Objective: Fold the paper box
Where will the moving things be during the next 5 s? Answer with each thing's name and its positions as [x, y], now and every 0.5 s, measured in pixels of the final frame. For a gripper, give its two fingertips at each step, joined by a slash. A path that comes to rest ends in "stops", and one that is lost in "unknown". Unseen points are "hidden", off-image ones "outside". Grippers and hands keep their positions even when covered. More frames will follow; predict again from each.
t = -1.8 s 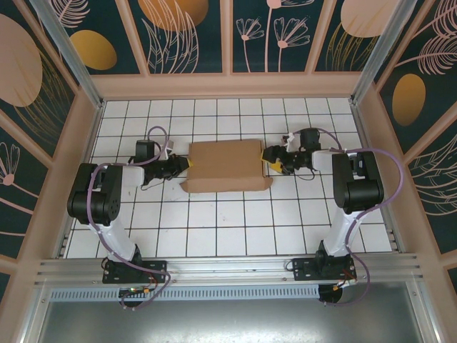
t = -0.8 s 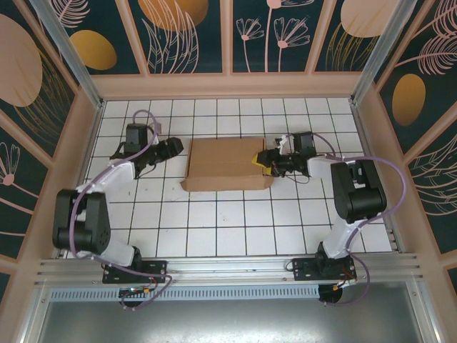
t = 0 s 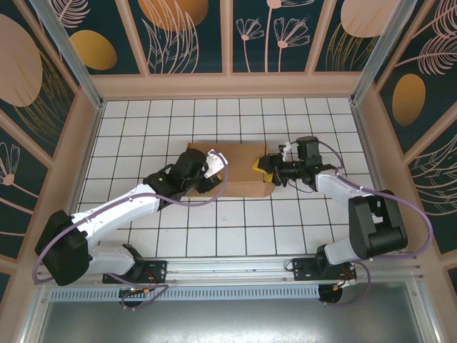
brown cardboard box: [227, 170] [227, 169] [224, 164] [221, 159] [221, 161] [222, 162] [227, 174] [229, 183] [230, 189] [233, 191] [235, 190]
robot's left gripper: [205, 158]/[217, 174] [210, 165]/[220, 183] [206, 160]/[216, 180] [205, 155]/[210, 178] [205, 154]/[207, 168] [205, 156]/[206, 166] [208, 169]/[210, 180] [217, 184]/[219, 194] [219, 189]/[221, 199] [222, 179]/[225, 199] [221, 156]/[234, 180]
robot's right gripper: [254, 167]/[258, 175] [254, 167]/[258, 174] [254, 161]/[257, 169] [252, 160]/[254, 169] [251, 164]/[253, 174] [257, 160]/[263, 180] [290, 159]/[307, 175] [292, 147]/[312, 158] [272, 166]/[287, 170] [271, 182]/[280, 184] [274, 179]/[281, 180]

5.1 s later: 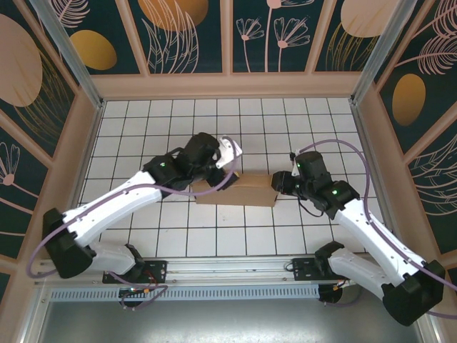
robot's left gripper: [218, 149]/[235, 172] [231, 171]/[231, 171] [222, 182]/[222, 182] [222, 181]/[222, 181] [220, 181]/[220, 181] [221, 181]/[221, 181] [220, 182]/[220, 182] [191, 173]/[206, 173] [176, 183]/[192, 178] [178, 178]/[194, 172] [188, 183]/[199, 178]
robot's right gripper: [274, 180]/[281, 181] [273, 180]/[281, 180] [270, 177]/[282, 178] [269, 180]/[279, 182] [273, 174]/[283, 175] [249, 169]/[249, 169] [247, 179]/[247, 179] stops

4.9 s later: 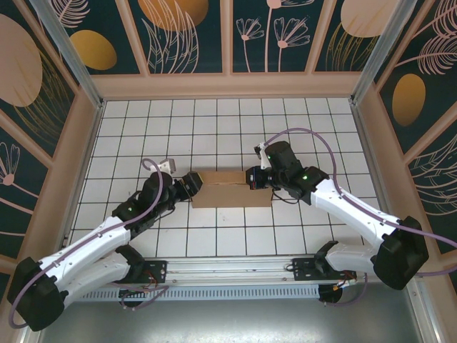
brown cardboard box: [231, 189] [231, 189] [231, 188] [231, 188] [231, 187] [230, 182] [229, 177] [228, 174] stops
robot's left gripper: [186, 182]/[199, 177] [189, 181]/[198, 178] [189, 177]/[200, 175] [190, 176]/[200, 175] [184, 168]/[201, 166] [164, 139]/[185, 135] [159, 138]/[180, 134] [161, 141]/[182, 138] [170, 144]/[190, 143] [181, 148]/[198, 148] [170, 141]/[185, 139]
robot's right gripper: [246, 177]/[246, 177] [244, 174]/[247, 174] [237, 179]/[251, 161] [236, 193]/[243, 172] [235, 189]/[238, 177] [231, 180]/[234, 169] [229, 179]/[233, 163] [230, 167]/[235, 153] [230, 166]/[235, 154] [232, 162]/[235, 156] [233, 157]/[234, 155]

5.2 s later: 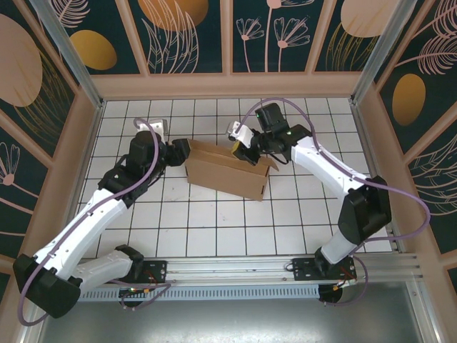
brown cardboard box: [228, 170] [226, 158] [228, 152] stops
robot's left gripper: [169, 143]/[184, 141] [161, 146]/[176, 143] [160, 150]/[175, 148] [158, 146]/[178, 145] [162, 140]/[183, 146] [140, 131]/[160, 136] [166, 121]/[178, 135] [176, 129]/[185, 141] [182, 132]/[185, 137] [183, 133]/[183, 133] [183, 133]/[183, 133]
robot's right gripper: [233, 153]/[233, 152] [230, 140]/[230, 140] [231, 138]/[230, 132] [229, 135]/[230, 120] [255, 110]/[265, 101] [263, 116]/[275, 109] [274, 123]/[283, 113] [281, 117]/[288, 110] [280, 118]/[285, 113] [271, 133]/[276, 126] [269, 135]/[271, 130]

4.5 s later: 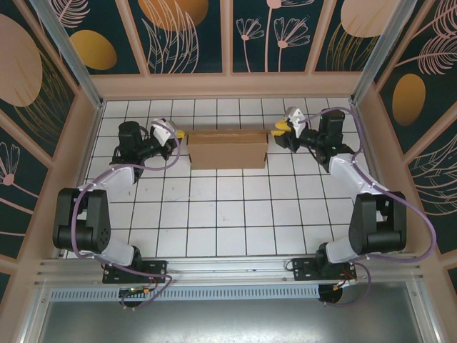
robot's left gripper: [183, 133]/[183, 133] [183, 133]/[183, 133] [183, 132]/[183, 132] [183, 131]/[183, 131] [183, 131]/[183, 131] [181, 127]/[181, 127] [177, 125]/[177, 125] [178, 135]/[178, 135] stops
robot's right gripper: [272, 132]/[276, 126] [269, 135]/[271, 130] [270, 134]/[274, 128] [271, 131]/[275, 125] [270, 130]/[270, 130] [262, 129]/[262, 129] [259, 124]/[259, 124] [258, 128]/[258, 128] [259, 131]/[260, 130] stops

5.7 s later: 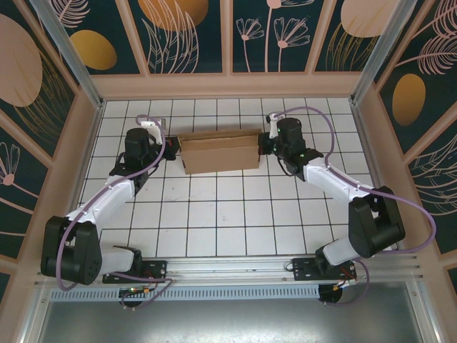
robot's right gripper: [260, 137]/[260, 137] [260, 137]/[260, 137] [260, 137]/[260, 137] [260, 137]/[260, 137] [260, 137]/[260, 137] [260, 137]/[260, 137] [260, 138]/[260, 138] [256, 139]/[261, 139] [267, 136]/[279, 136] [259, 127]/[265, 129] [258, 135]/[260, 135]

